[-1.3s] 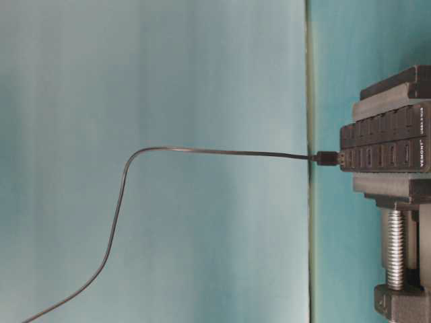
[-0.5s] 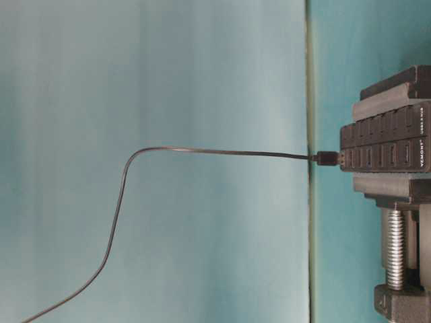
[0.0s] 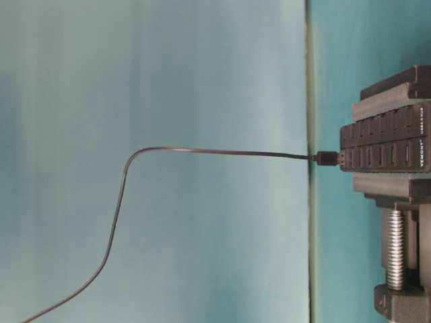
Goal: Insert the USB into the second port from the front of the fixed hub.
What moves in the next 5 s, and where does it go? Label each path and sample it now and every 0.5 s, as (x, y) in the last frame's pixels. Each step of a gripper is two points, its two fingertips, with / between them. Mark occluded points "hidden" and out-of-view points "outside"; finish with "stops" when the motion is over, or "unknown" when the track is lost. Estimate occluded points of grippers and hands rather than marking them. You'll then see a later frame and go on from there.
black robot gripper: outside outside outside (252, 67)/(250, 67) (280, 100)/(277, 101) (296, 125)/(294, 125) (307, 131)/(304, 131) (315, 137)/(312, 138) (323, 141)/(314, 140) (330, 147)/(315, 144) (329, 167)/(315, 161)

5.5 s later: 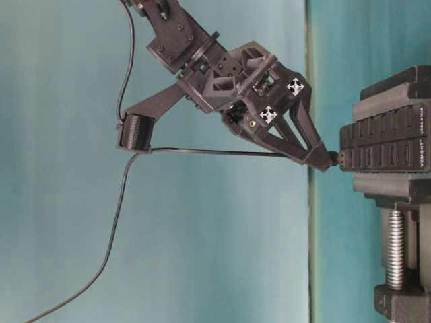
black USB plug with cable: (328, 158) (328, 158) (328, 158) (328, 158) (304, 156) (279, 154) (280, 155) (287, 157) (310, 157) (346, 156) (357, 155)
black robot gripper: (329, 168)/(315, 162) (329, 165)/(318, 161) (328, 162)/(321, 160) (327, 159)/(324, 159) (301, 156)/(299, 155) (275, 153)/(273, 152) (276, 154)/(273, 153) (282, 156)/(279, 155) (305, 155)/(302, 154) (339, 155)/(335, 154) (350, 154)/(347, 153)

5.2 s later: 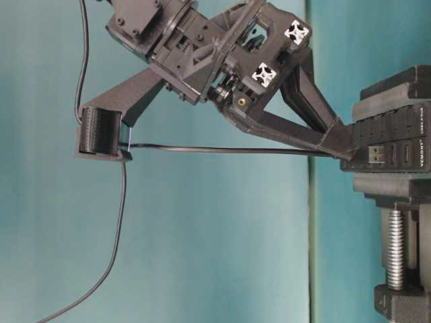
black USB plug with cable: (362, 154) (368, 157) (371, 158) (372, 155) (374, 155) (375, 155) stops
black robot gripper: (355, 154)/(351, 153) (362, 158)/(358, 156) (365, 158)/(361, 157) (368, 156)/(364, 154) (373, 156)/(368, 155) (377, 157)/(372, 155) (380, 156)/(375, 155) (384, 156)/(378, 155) (394, 149)/(373, 150) (390, 142)/(360, 145) (363, 135)/(337, 139)

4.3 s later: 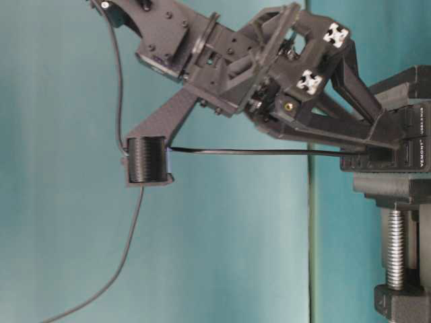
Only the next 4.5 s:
black robot gripper: (401, 144)/(369, 147) (374, 138)/(346, 141) (347, 131)/(323, 136) (314, 125)/(295, 131) (303, 93)/(285, 104) (296, 66)/(278, 81) (297, 66)/(278, 82) (295, 71)/(276, 85) (296, 70)/(277, 84) (298, 69)/(279, 84)

